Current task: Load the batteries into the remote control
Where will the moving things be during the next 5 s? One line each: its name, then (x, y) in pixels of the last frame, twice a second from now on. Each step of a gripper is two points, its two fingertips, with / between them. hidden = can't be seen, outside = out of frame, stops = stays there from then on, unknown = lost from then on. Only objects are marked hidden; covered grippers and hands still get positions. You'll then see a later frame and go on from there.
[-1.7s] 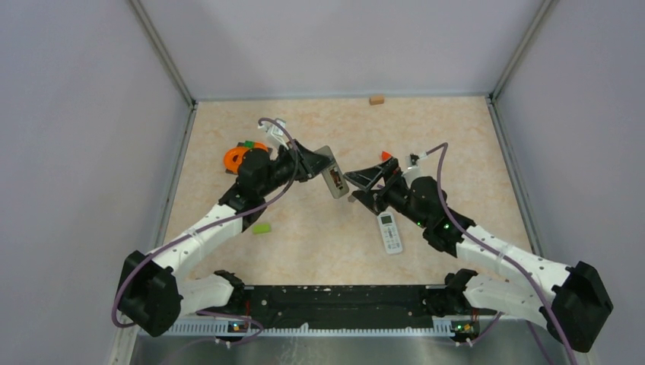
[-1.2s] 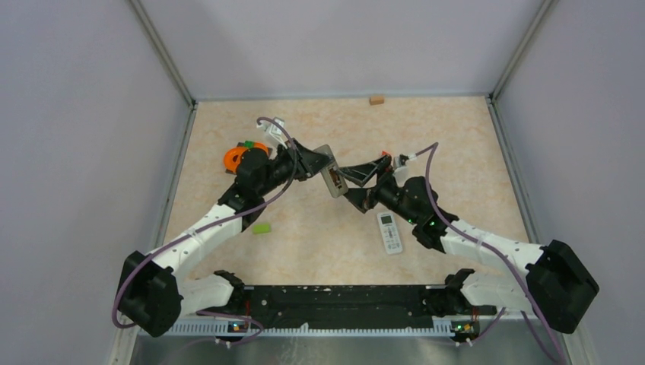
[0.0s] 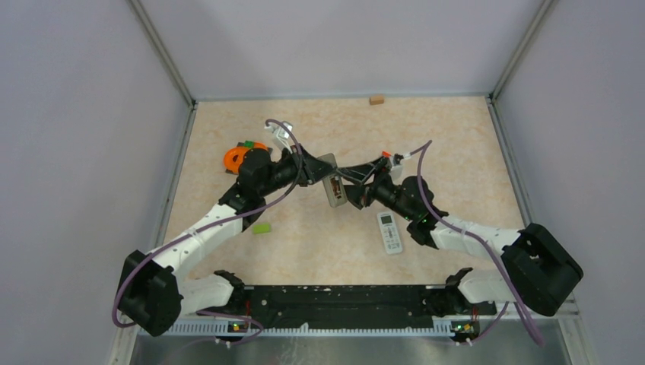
grey remote control: (333, 180) (332, 180) (331, 182) (329, 184) (327, 186) (326, 188) (327, 189) (328, 189) (329, 186) (327, 190) (317, 184)
robot's left gripper: (333, 167)/(336, 166) (332, 167)/(336, 166) (332, 168)/(336, 167) (332, 169)/(336, 168) (332, 171)/(335, 170) (327, 170)/(331, 169) (334, 173)/(337, 174) (336, 174)/(339, 175) (339, 169)/(340, 170) (332, 174)/(334, 175) (313, 163)/(317, 163)
robot's right gripper: (337, 169)/(337, 184) (336, 174)/(336, 184) (335, 176)/(334, 184) (332, 179)/(332, 184) (331, 183)/(331, 187) (330, 186)/(336, 189) (328, 188)/(332, 186) (326, 193)/(332, 187) (318, 201)/(318, 200) (318, 209)/(318, 207) (330, 188)/(336, 182)

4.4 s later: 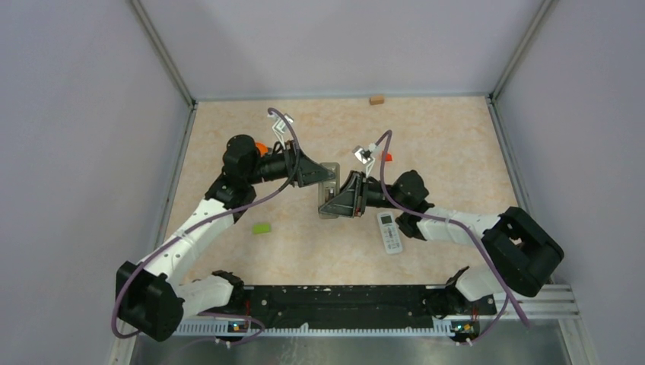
grey remote control: (329, 191) (323, 186) (291, 176) (290, 179) (291, 180) (291, 180) (287, 180) (284, 181) (284, 182) (292, 182) (306, 180)
purple battery: hidden hidden hidden hidden hidden (383, 184) (370, 206) (362, 221) (361, 222) hidden hidden
robot's left gripper: (331, 172)/(335, 174) (325, 169)/(327, 170) (287, 161)/(291, 160) (288, 165)/(293, 164) (289, 165)/(293, 165) (288, 165)/(293, 164) (281, 166)/(285, 165) (279, 166)/(284, 165) (279, 168)/(284, 167) (278, 168)/(283, 167) (297, 168)/(301, 167)
robot's right gripper: (318, 208)/(318, 206) (323, 197)/(326, 189) (367, 176)/(383, 174) (378, 190)/(394, 183) (383, 184)/(387, 182) (382, 180)/(383, 180) (357, 196)/(358, 195) (360, 217)/(364, 216) (358, 219)/(365, 217) (360, 220)/(361, 220) (352, 196)/(353, 196)

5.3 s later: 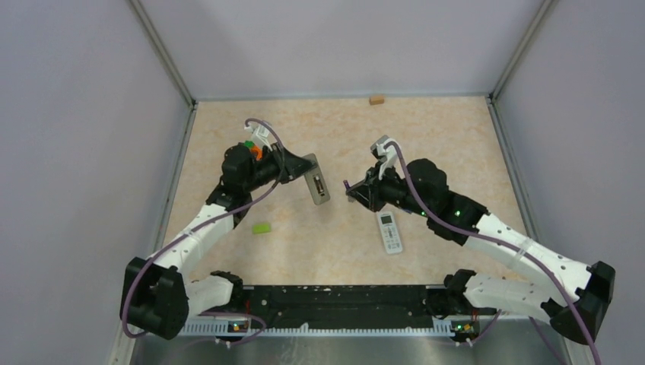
grey remote control: (315, 179) (330, 179) (336, 181) (338, 184) (338, 185) (339, 181) (336, 171) (333, 163) stops
purple battery: (347, 186) (343, 187) (341, 188) (340, 188) (340, 189) (340, 186) (337, 175) (335, 166) stops
robot's left gripper: (312, 164)/(315, 163) (327, 163)/(329, 161) (334, 167)/(334, 165) (334, 168)/(335, 167) (334, 169)/(335, 168) (334, 168)/(334, 166) (331, 155)/(329, 152) (328, 147)/(325, 143) stops
robot's right gripper: (348, 189)/(349, 189) (343, 187)/(345, 186) (344, 192)/(346, 191) (341, 194)/(344, 193) (339, 194)/(342, 193) (333, 184)/(347, 181) (345, 179)/(366, 182) (345, 167)/(354, 171) (340, 166)/(347, 170) stops

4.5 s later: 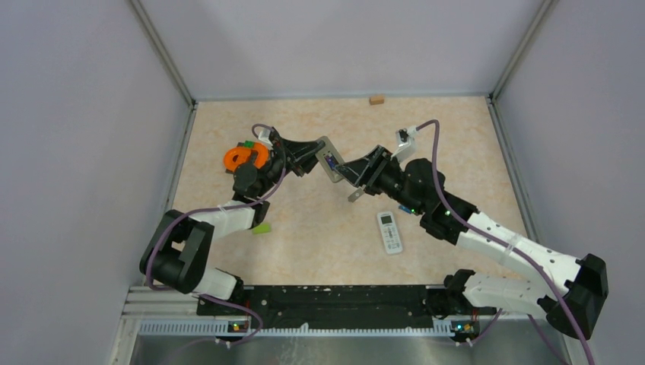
grey remote control: (331, 159) (331, 159) (331, 160) (331, 161) (332, 162) (332, 163) (333, 163) (333, 166) (333, 169) stops
purple battery: (333, 162) (333, 162) (333, 163) (333, 164) (334, 165) (334, 166) (334, 166) (334, 169) (334, 173) stops
robot's left gripper: (326, 145)/(324, 141) (327, 145)/(324, 141) (327, 146)/(324, 142) (327, 146)/(324, 143) (328, 148)/(326, 144) (328, 148)/(326, 145) (328, 149)/(326, 145) (328, 149)/(326, 146) (329, 154)/(328, 151) stops

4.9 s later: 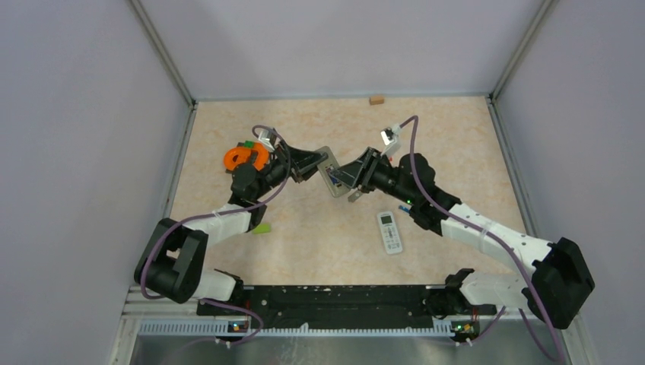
grey remote control: (332, 171) (334, 175) (331, 174) (326, 174) (309, 178) (293, 183) (287, 189) stops
small grey battery cover: (356, 195) (356, 195) (356, 195) (356, 195) (356, 195) (356, 195) hidden hidden hidden hidden (325, 200)
purple battery: (333, 175) (335, 179) (332, 178) (328, 178) (312, 183) (297, 188) (291, 195) stops
robot's left gripper: (328, 156)/(327, 153) (330, 159)/(329, 156) (330, 158)/(328, 155) (326, 157)/(325, 153) (321, 159)/(321, 156) (286, 168)/(288, 166) (279, 176)/(282, 174) stops
robot's right gripper: (331, 171)/(337, 173) (335, 175)/(344, 177) (336, 180)/(340, 181) (331, 179)/(334, 180) (332, 177)/(344, 181) (349, 180)/(362, 180) (343, 194)/(351, 192) (348, 201)/(353, 198) (349, 198)/(349, 198) (333, 186)/(333, 186) (319, 196)/(319, 196)

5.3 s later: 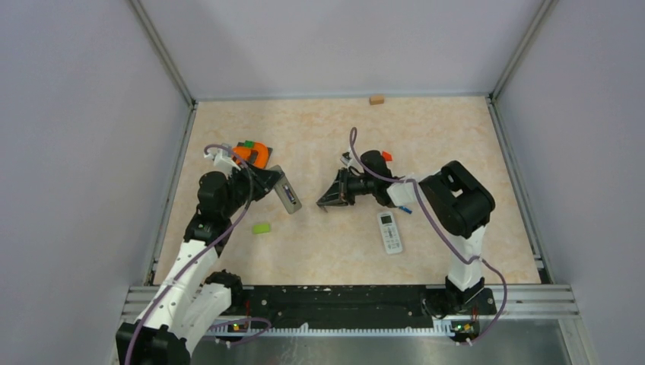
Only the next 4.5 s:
small grey battery cover: (322, 208) (328, 205) (333, 203) (340, 202) (344, 202) (346, 203) (349, 207) (351, 211) (351, 211) hidden
robot's right gripper: (318, 203)/(318, 203) (325, 200)/(325, 200) (331, 198)/(332, 198) (337, 195)/(337, 196) (340, 195)/(341, 196) (347, 193)/(347, 194) (354, 190)/(354, 191) (356, 191)/(357, 192) (345, 187)/(350, 186) (347, 217)/(351, 213)

